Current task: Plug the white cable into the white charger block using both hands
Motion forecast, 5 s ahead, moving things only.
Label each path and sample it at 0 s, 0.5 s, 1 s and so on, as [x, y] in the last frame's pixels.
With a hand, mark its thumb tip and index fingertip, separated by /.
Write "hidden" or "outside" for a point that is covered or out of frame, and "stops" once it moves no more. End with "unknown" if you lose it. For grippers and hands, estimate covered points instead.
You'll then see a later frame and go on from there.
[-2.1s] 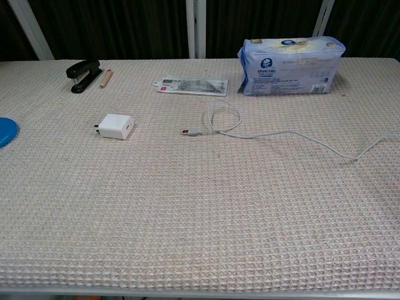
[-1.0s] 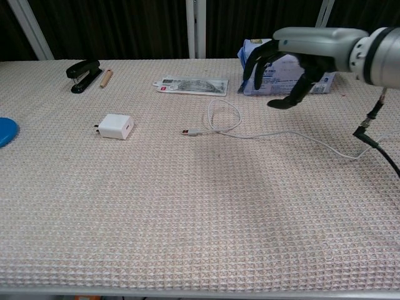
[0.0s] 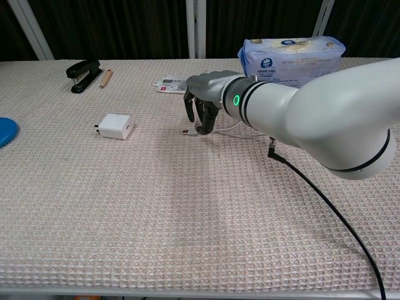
white charger block: [116, 126] [116, 126] [116, 126] [116, 126] [116, 126] [116, 126] [116, 126] [116, 126] [116, 126] [116, 126] [119, 115]
white USB cable: [270, 133] [270, 133] [270, 133] [270, 133] [271, 133] [272, 131] [286, 122] [298, 115] [301, 114] [302, 117] [300, 121]
left robot hand: outside outside outside outside outside outside outside [66, 118]/[86, 88] [100, 132]/[112, 110] [106, 134]/[115, 114] [111, 125]/[118, 105]
right robot hand: [198, 129]/[192, 121] [198, 134]/[193, 127] [197, 137]/[193, 129] [196, 138]/[192, 130] [197, 138]/[193, 131] [198, 129]/[194, 122] [221, 100]/[214, 92] [244, 81]/[238, 72] [249, 78]/[243, 70] [251, 82]/[245, 74] [248, 88]/[243, 80]

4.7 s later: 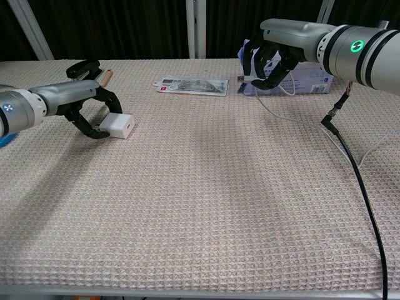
white charger block: [117, 126] [120, 109] [124, 94] [131, 86] [138, 86] [141, 86] [142, 86] [142, 86] [141, 87] stops
white USB cable: [302, 118] [298, 123] [283, 126] [266, 126] [258, 125] [256, 126] [255, 126] stops
left robot hand: [108, 134]/[116, 114] [113, 119]/[119, 99] [118, 106]/[120, 84] [125, 98]/[126, 75] [132, 97]/[131, 75] [134, 97]/[134, 74] [136, 96]/[135, 74] [136, 96]/[135, 74] [135, 97]/[135, 75] stops
right robot hand: [252, 83]/[247, 75] [246, 92]/[240, 83] [220, 95]/[214, 88] [189, 93]/[185, 85] [175, 89]/[172, 81] [171, 91]/[168, 82] [169, 89]/[166, 82] [168, 89]/[165, 82] [165, 91]/[163, 83] [164, 91]/[161, 83] [161, 92]/[159, 84]

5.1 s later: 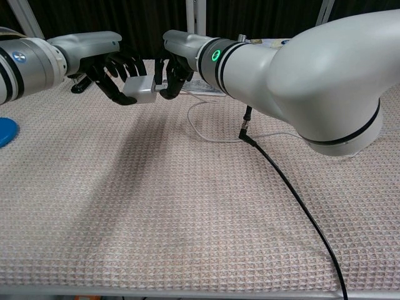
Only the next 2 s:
white charger block: [139, 89] [137, 89] [127, 88] [118, 114] [127, 121]
white USB cable: [252, 126] [250, 127] [246, 126] [241, 130] [246, 134]
left robot hand: [136, 101]/[134, 78] [135, 99]/[134, 77] [126, 98]/[125, 76] [111, 121]/[118, 103] [58, 88]/[65, 64]
right robot hand: [161, 92]/[158, 84] [161, 94]/[156, 84] [174, 91]/[163, 63] [233, 74]/[217, 24] [315, 60]/[300, 5]

